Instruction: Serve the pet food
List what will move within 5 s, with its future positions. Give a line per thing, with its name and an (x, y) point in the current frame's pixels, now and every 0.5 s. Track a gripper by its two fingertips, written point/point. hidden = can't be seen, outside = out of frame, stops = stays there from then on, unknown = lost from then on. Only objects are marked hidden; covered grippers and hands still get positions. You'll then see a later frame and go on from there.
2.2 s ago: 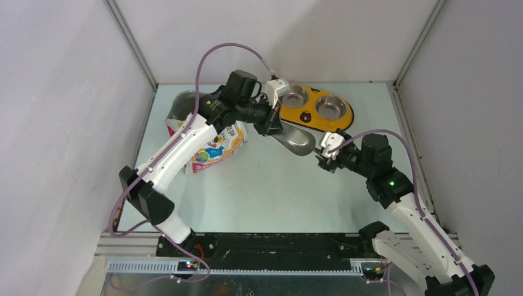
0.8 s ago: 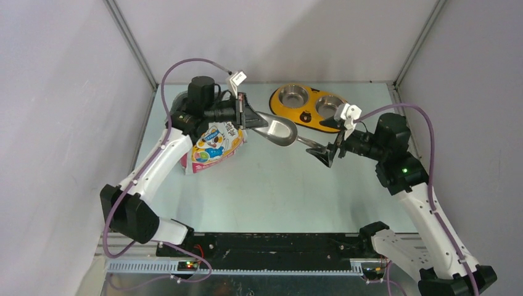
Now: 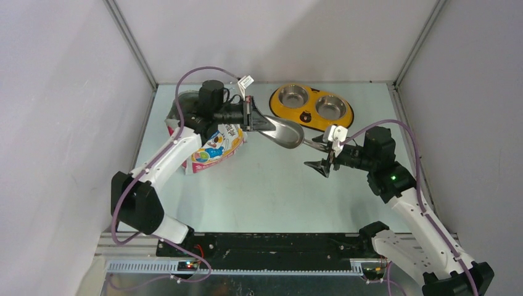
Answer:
robot's right gripper: (304, 162)/(311, 140) (305, 157)/(310, 141) (302, 157)/(307, 143) (304, 153)/(311, 137) stops

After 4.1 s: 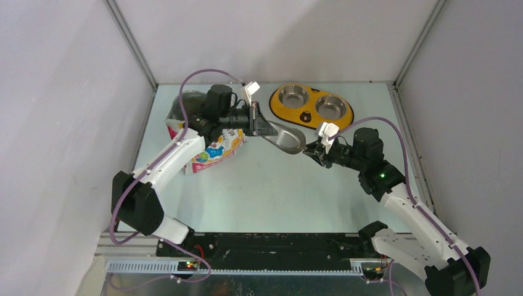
metal scoop: (292, 141) (289, 141) (287, 141) (284, 141) (281, 132) (280, 124) (281, 122) (284, 122) (288, 121) (287, 123) (284, 123)
robot's left gripper: (277, 132)/(277, 132) (275, 131)/(277, 131) (276, 131)/(276, 131) (271, 129)/(271, 129) (267, 124)/(267, 124) (267, 113)/(267, 113) (269, 112)/(269, 112) (265, 116)/(273, 114) (264, 118)/(272, 117) (265, 119)/(270, 118) (267, 120)/(267, 120)
robot's right gripper: (302, 151)/(304, 147) (302, 151)/(304, 147) (301, 151)/(305, 143) (300, 149)/(303, 140) (300, 137)/(304, 133) (299, 132)/(301, 132) (297, 130)/(297, 131) (301, 130)/(301, 130) stops

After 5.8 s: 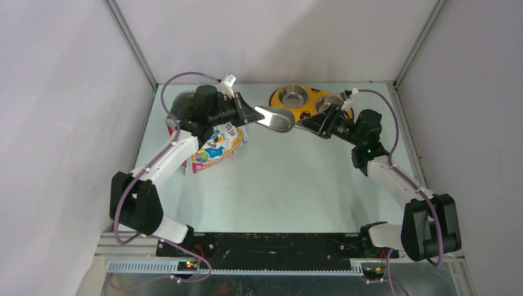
metal scoop: (281, 121) (278, 123) (273, 119) (270, 113) (273, 111) (277, 114) (281, 124) (275, 118) (276, 122) stops
robot's left gripper: (264, 117)/(264, 117) (259, 119)/(259, 119) (254, 114)/(254, 114) (246, 100)/(246, 100) (253, 104)/(253, 104) (259, 106)/(259, 106) (265, 113)/(265, 113) (256, 106)/(256, 106) stops
robot's right gripper: (297, 121)/(300, 124) (295, 119)/(298, 122) (296, 116)/(298, 119) (287, 113)/(291, 119) (288, 108)/(289, 110) (290, 131)/(291, 133) (286, 135)/(288, 136) (291, 139)/(293, 138) (288, 142)/(290, 143) (285, 141)/(287, 143) (282, 143)/(283, 147)

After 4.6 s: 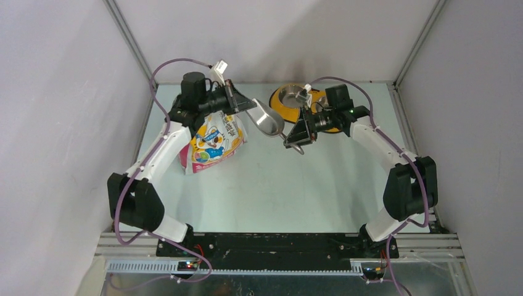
robot's left gripper: (256, 104)/(256, 104) (259, 104)/(259, 104) (259, 104)/(259, 104) (255, 109)/(259, 109) (261, 116)/(263, 115) (267, 124)/(267, 124) (271, 118)/(271, 118) (265, 115)/(265, 115) stops
robot's right gripper: (283, 144)/(285, 146) (284, 141)/(285, 146) (282, 146)/(283, 148) (285, 147)/(285, 148) (285, 154)/(286, 154) (286, 155)/(288, 156) (286, 153)/(287, 154) (287, 151)/(288, 153) (287, 152)/(288, 153) (288, 152)/(288, 153) (290, 148)/(291, 148)

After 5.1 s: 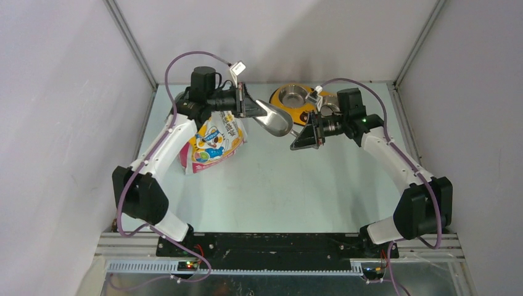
metal scoop: (280, 123) (285, 118) (290, 114) (294, 117) (295, 119) stops
robot's left gripper: (266, 113)/(266, 113) (265, 114)/(265, 114) (233, 91)/(244, 91) (175, 77)/(200, 81) (178, 97)/(198, 104) (189, 99)/(195, 102) (185, 93)/(185, 93) (186, 73)/(188, 74) (172, 77)/(195, 88) (181, 96)/(195, 104) (190, 102)/(190, 102)
robot's right gripper: (291, 146)/(292, 147) (293, 143)/(294, 144) (301, 136)/(302, 137) (305, 139)/(307, 140) (308, 141)/(309, 141) stops

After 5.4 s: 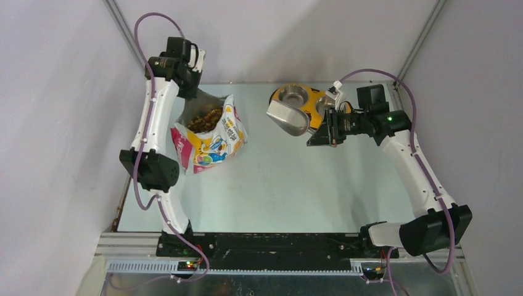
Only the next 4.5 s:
metal scoop: (295, 122) (295, 122) (294, 124) (273, 141) (276, 144) (272, 142) (268, 142) (261, 148) (255, 151) (249, 150)
colorful pet food bag: (208, 132) (209, 133) (212, 137) (217, 144) (219, 148) (229, 152) (235, 155) (235, 155) (234, 156) (231, 158)
robot's left gripper: (189, 98)/(189, 98) (206, 106)/(206, 106) (203, 103)/(203, 103) (222, 119)/(222, 119) (230, 125)/(230, 125) (248, 129)/(248, 129) (251, 127)/(251, 127) (253, 132)/(253, 132) stops
robot's right gripper: (307, 143)/(309, 143) (308, 143)/(310, 143) (308, 145)/(310, 145) (292, 158)/(294, 156) (295, 161)/(297, 159) (288, 162)/(291, 161) (283, 158)/(286, 157) (277, 164)/(280, 163) (267, 164)/(270, 164) (256, 164)/(258, 165)

